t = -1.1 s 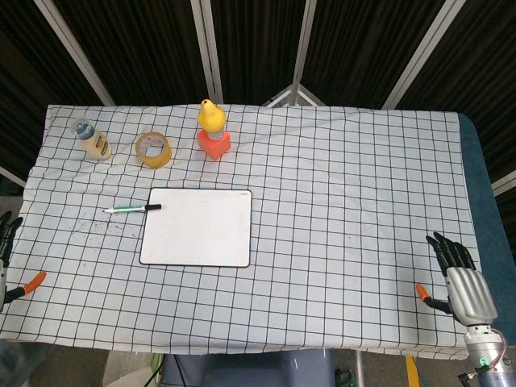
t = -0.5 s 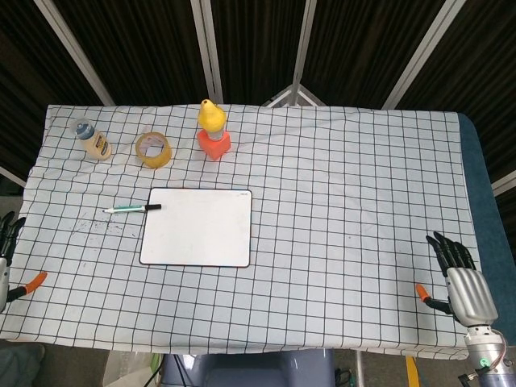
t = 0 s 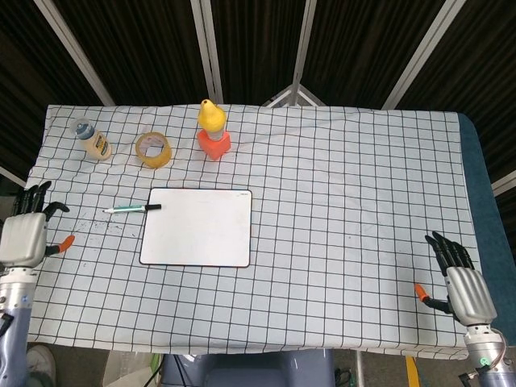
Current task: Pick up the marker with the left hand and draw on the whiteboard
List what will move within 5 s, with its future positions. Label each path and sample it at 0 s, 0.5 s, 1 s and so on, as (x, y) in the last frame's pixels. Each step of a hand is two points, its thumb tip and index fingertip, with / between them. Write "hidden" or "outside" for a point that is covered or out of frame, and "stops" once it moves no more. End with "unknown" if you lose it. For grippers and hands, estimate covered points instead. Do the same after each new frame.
green and white marker with black cap: (132, 209) (132, 209) (132, 209) (132, 209) (139, 210) (164, 209) (201, 217) (213, 223) (210, 222) (191, 209) (189, 203)
left robot hand: (73, 236)/(69, 210) (110, 210)/(108, 194) (131, 213)/(131, 199) (136, 215)/(135, 204) (145, 213)/(144, 206) (172, 212)/(171, 205) (211, 222)/(210, 214) (222, 228)/(221, 221) (218, 227)/(217, 220) (200, 213)/(199, 206) (199, 208)/(198, 201)

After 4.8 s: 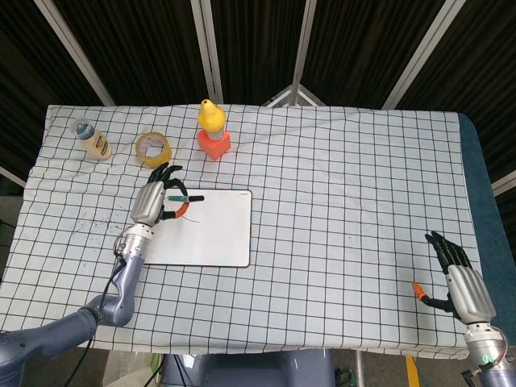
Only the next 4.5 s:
green and white marker with black cap: (177, 198) (207, 210) (223, 218) (226, 219) (224, 222) (213, 228) (198, 233) (180, 220) (149, 217) (131, 223)
left robot hand: (188, 202)/(186, 196) (216, 215)/(215, 209) (230, 222)/(229, 215) (233, 223)/(232, 217) (231, 226)/(230, 219) (218, 232)/(218, 225) (205, 237)/(204, 230) (184, 224)/(184, 216) (151, 220)/(151, 213) (135, 227)/(134, 219)

